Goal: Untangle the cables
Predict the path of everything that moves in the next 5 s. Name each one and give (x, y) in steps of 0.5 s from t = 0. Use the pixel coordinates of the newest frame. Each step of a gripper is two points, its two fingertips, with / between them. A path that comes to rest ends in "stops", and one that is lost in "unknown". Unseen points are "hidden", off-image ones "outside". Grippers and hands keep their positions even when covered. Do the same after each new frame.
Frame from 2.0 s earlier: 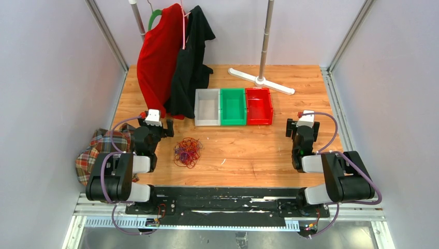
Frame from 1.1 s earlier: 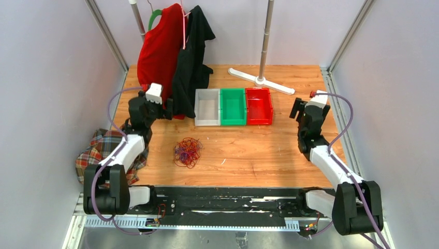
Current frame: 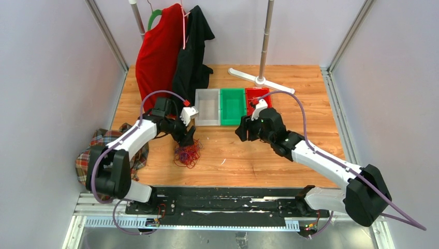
red cable: (187, 152) (187, 152) (187, 152) (187, 152) (187, 152) (188, 151) (191, 149) (194, 147) (205, 148) (200, 132) (188, 111)
tangled bundle of purple and orange cables: (187, 153) (187, 153) (187, 153) (187, 153) (187, 153) (188, 152) (191, 152) (195, 151) (211, 154) (211, 154) (209, 150)
robot's left gripper: (188, 133)/(194, 143) (193, 136)/(193, 136) (192, 130)/(196, 138) (192, 133)/(193, 144) (196, 140)/(196, 144) (195, 140)/(195, 140) (195, 130)/(195, 130) (197, 129)/(197, 129) (198, 118)/(198, 118) (184, 82)/(184, 82) (158, 31)/(158, 31)
robot's right gripper: (236, 131)/(246, 128) (228, 138)/(235, 135) (213, 140)/(224, 134) (218, 140)/(227, 134) (221, 140)/(226, 137) (221, 140)/(226, 137) (208, 142)/(217, 134) (198, 142)/(207, 133) (193, 137)/(199, 133) (201, 147)/(206, 143) (202, 151)/(210, 147)

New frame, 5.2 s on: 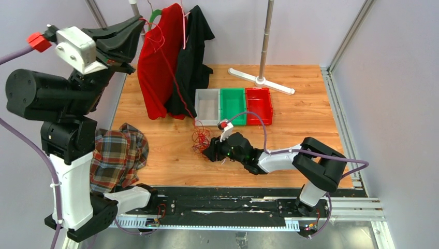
red cable: (184, 103) (183, 107) (184, 110) (183, 108) (179, 95) (177, 97) (187, 122) (198, 146) (200, 151) (199, 151) (197, 148)
robot's left gripper: (143, 16)/(143, 16) (152, 33)/(152, 33) (160, 42)/(160, 42) (158, 43)/(158, 43) (123, 19)/(123, 19) (121, 34)/(121, 34) (182, 116)/(182, 116) (171, 133)/(176, 143) (182, 145)/(186, 156) (186, 145)/(186, 145) (186, 141)/(186, 141)
robot's right gripper: (203, 152)/(209, 148) (200, 139)/(210, 132) (192, 136)/(199, 128) (195, 137)/(196, 136) (212, 133)/(213, 133) (213, 133)/(214, 133) (209, 135)/(211, 133) (211, 142)/(215, 140) (212, 141)/(215, 139) (211, 141)/(215, 139) (203, 145)/(210, 140)

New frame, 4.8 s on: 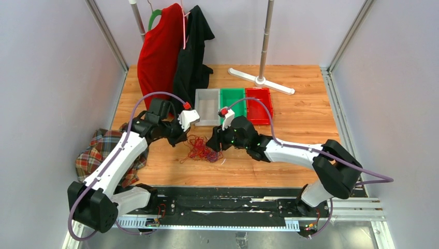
red cable: (198, 149) (193, 143) (186, 136) (174, 120) (154, 92) (141, 74) (174, 96) (193, 116) (203, 127) (212, 137) (212, 138)
robot's left gripper: (187, 139)/(187, 139) (183, 124)/(183, 124) (178, 113)/(178, 113) (164, 84)/(164, 84) (121, 32)/(121, 32) outside (155, 60)/(155, 60) (171, 101)/(172, 103) (178, 117)/(189, 137) (202, 130)/(207, 148) (205, 137)/(207, 150)
robot's right gripper: (206, 144)/(213, 140) (198, 142)/(205, 137) (193, 145)/(200, 139) (191, 146)/(196, 143) (205, 150)/(205, 150) (220, 142)/(220, 142) (236, 113)/(237, 113) (258, 91)/(258, 91) (232, 83)/(232, 83) (224, 71)/(224, 71) (231, 71)/(231, 70)

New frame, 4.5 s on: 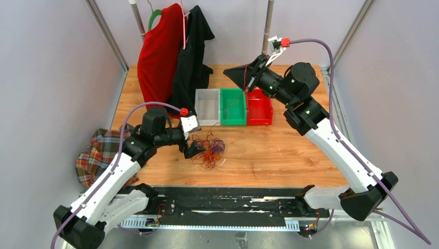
red cable: (213, 138) (212, 138) (212, 138) (208, 129) (203, 112) (194, 113) (182, 103) (172, 89) (159, 75) (156, 77) (170, 95)
robot's left gripper: (201, 130)/(207, 148) (205, 137)/(207, 150) (206, 137)/(207, 144) (199, 131)/(199, 131) (181, 88)/(181, 88) (185, 82)/(185, 82) (175, 64)/(175, 64) (157, 40)/(157, 40) (145, 14)/(145, 14) (113, 0)/(113, 0) (158, 61)/(158, 61)
robot's right gripper: (224, 71)/(224, 71) (231, 71)/(231, 70) (232, 74)/(232, 74) (235, 88)/(240, 85) (234, 104)/(246, 99) (199, 116)/(207, 106) (182, 131)/(188, 122) (184, 135)/(185, 135) (194, 144)/(200, 139) (221, 133)/(234, 122) (197, 99)/(209, 83)

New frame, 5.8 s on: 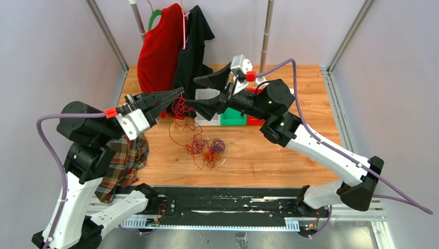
red cable: (182, 120) (182, 120) (179, 107) (178, 93) (177, 80) (160, 74) (144, 69) (135, 72) (158, 106) (165, 111) (169, 108)
robot's left gripper: (185, 88)/(185, 88) (186, 90)/(186, 90) (178, 82)/(178, 82) (166, 69)/(166, 69) (150, 36)/(150, 36) (106, 6)/(106, 6) outside outside (137, 31)/(137, 31) (134, 34)/(134, 34) (151, 60)/(151, 60)
robot's right gripper: (185, 100)/(193, 80) (171, 95)/(178, 78) (175, 104)/(181, 97) (196, 115)/(196, 115) (213, 122)/(216, 120) (203, 129)/(211, 124) (207, 138)/(216, 134) (209, 134)/(217, 130) (200, 107)/(209, 95) (207, 104)/(220, 94) (233, 105)/(250, 97)

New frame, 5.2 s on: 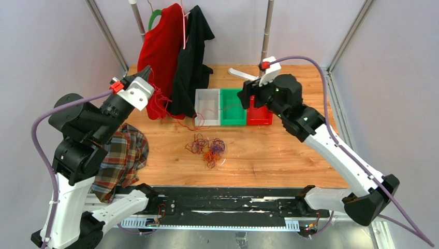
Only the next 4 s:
red cable: (170, 107) (160, 117) (169, 121) (168, 121) (168, 119) (168, 114) (170, 111) (180, 105) (189, 112)
robot's left gripper: (152, 66)/(152, 66) (135, 62)/(135, 62) (168, 78)/(168, 78) (161, 77)/(161, 77) (160, 76)/(160, 76) (160, 76)/(160, 76) (165, 76)/(165, 76) (179, 66)/(179, 66) (187, 76)/(187, 76)
robot's right gripper: (238, 93)/(255, 87) (254, 111)/(271, 108) (189, 109)/(201, 92) (168, 105)/(181, 89) (162, 102)/(176, 85) (160, 97)/(175, 82) (164, 88)/(180, 76) (180, 103)/(194, 89) (217, 88)/(224, 72)

